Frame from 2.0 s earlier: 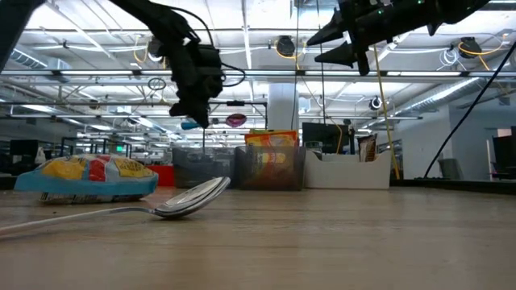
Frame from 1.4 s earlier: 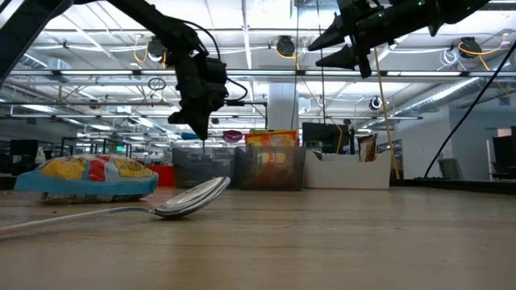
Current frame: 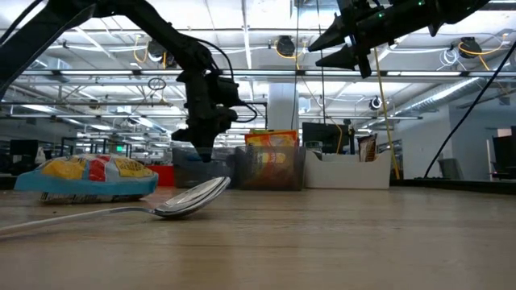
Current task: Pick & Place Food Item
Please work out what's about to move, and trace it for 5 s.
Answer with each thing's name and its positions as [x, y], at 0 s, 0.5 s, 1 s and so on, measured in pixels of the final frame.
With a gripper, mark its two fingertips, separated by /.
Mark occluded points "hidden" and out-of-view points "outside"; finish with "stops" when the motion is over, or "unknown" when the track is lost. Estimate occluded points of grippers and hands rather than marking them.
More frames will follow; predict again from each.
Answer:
robot's left gripper: [205, 161]/[206, 161] [206, 161]/[207, 160] [206, 165]/[207, 164] [207, 165]/[211, 164] [210, 156]/[219, 150] [208, 75]/[213, 66] outside [91, 25]/[89, 6] [87, 74]/[84, 52] [106, 102]/[107, 84] [102, 142]/[108, 125]
robot's right gripper: [309, 52]/[316, 65] [309, 52]/[316, 65] [309, 53]/[316, 66] [309, 53]/[316, 66] [309, 54]/[316, 67] [309, 54]/[316, 67] [309, 55]/[316, 70] [289, 48]/[293, 71] [275, 56]/[279, 81] stops

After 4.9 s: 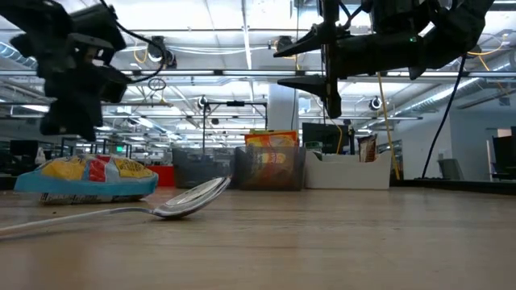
yellow and blue snack bag: [89, 179] [89, 179] [88, 179] [89, 179] [111, 163] [147, 138] [158, 103] [188, 62] [220, 60] [241, 59] [244, 59]
robot's left gripper: [92, 141]/[99, 128] [106, 173]/[113, 149] [112, 191]/[121, 170] [117, 187]/[121, 173] [125, 170]/[126, 169] [160, 95]/[160, 95] [172, 62]/[172, 62] [198, 25]/[198, 25] [226, 20]/[226, 20] [245, 18]/[245, 17] [247, 17]/[247, 17]
robot's right gripper: [274, 60]/[278, 83] [274, 59]/[278, 82] [274, 59]/[278, 83] [274, 59]/[278, 83] [274, 59]/[278, 83] [274, 54]/[277, 78] [263, 31]/[268, 53] [257, 14]/[264, 33] [252, 18]/[258, 37] [250, 12]/[256, 32] [251, 16]/[254, 26]

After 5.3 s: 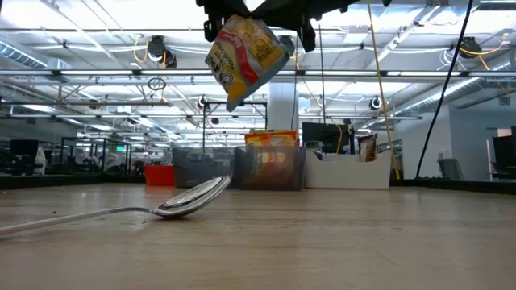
yellow and blue snack bag: [246, 59] [248, 59] [247, 58] [249, 59] [252, 48] [255, 29] [258, 9] [263, 5] stops
robot's left gripper: [247, 17]/[247, 17] [248, 17]/[248, 16] [252, 14]/[253, 7] [246, 13]/outside [223, 6]/outside outside outside outside outside outside outside
robot's right gripper: [253, 21]/[253, 24] [254, 24]/[254, 24] [254, 21]/[254, 21] [254, 22]/[254, 22] [259, 2]/[259, 2] outside outside outside outside outside outside

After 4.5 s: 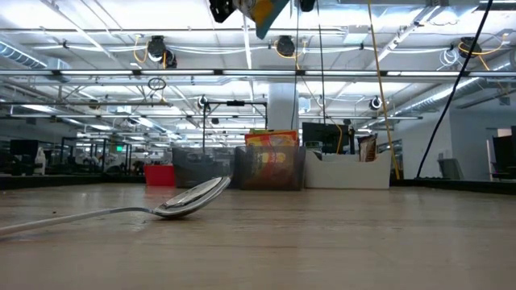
yellow and blue snack bag: [263, 2] [263, 3] [263, 4] [260, 11] [255, 22] [262, 55] [269, 89] [271, 118] [271, 138] [271, 150] [272, 155]
robot's left gripper: outside outside outside outside outside [252, 14]/[252, 14] [267, 62]/[267, 62] [273, 94]/[273, 94] [268, 103]/[268, 103] [268, 121]/[268, 121] [267, 133]/[267, 133]
robot's right gripper: outside outside outside outside outside [298, 12]/[304, 29] [323, 32]/[330, 47] [337, 35]/[343, 51] stops

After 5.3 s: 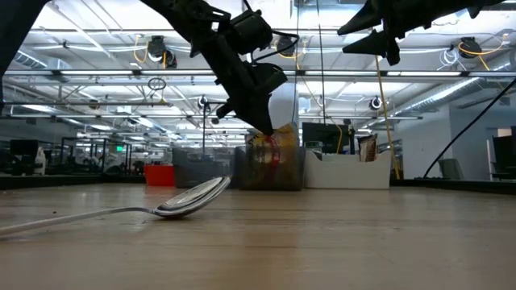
robot's left gripper: [272, 134]/[272, 134] [274, 132]/[277, 131] [264, 87]/[273, 79] outside outside outside outside [128, 38]/outside [152, 114]/[156, 72] [202, 148]/[203, 119] [198, 164]/[194, 136]
robot's right gripper: [337, 35]/[343, 51] [338, 35]/[343, 51] [338, 35]/[343, 51] [334, 39]/[340, 56] [317, 29]/[318, 56] outside outside/[341, 43] [272, 69]/[289, 119] [255, 99]/[272, 141] [341, 47]/[343, 93] [362, 41]/[363, 79]

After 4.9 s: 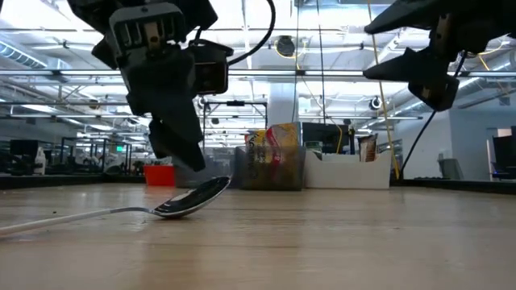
silver spoon with pink handle: [126, 209] [126, 209] [124, 209] [149, 112] [198, 62] [252, 28] [287, 8] [295, 11] [302, 13] [309, 11] [316, 10]
robot's left gripper: [198, 163]/[194, 135] [205, 193]/[203, 160] [195, 201]/[193, 183] [233, 138]/[233, 136] [273, 38]/[273, 37] [300, 11]/[300, 11] [297, 15]/[297, 14] [300, 16]/[300, 15] [304, 12]/[304, 12] [306, 9]/[309, 2] [304, 4]/outside
robot's right gripper: [364, 39]/[365, 78] [355, 45]/[357, 81] [355, 46]/[357, 82] [355, 47]/[358, 83] [330, 26]/[335, 59] [315, 9]/[317, 42] [313, 1]/[316, 34] outside/[314, 33] [313, 11]/[314, 30] [314, 25]/[314, 26] [314, 24]/[314, 24]

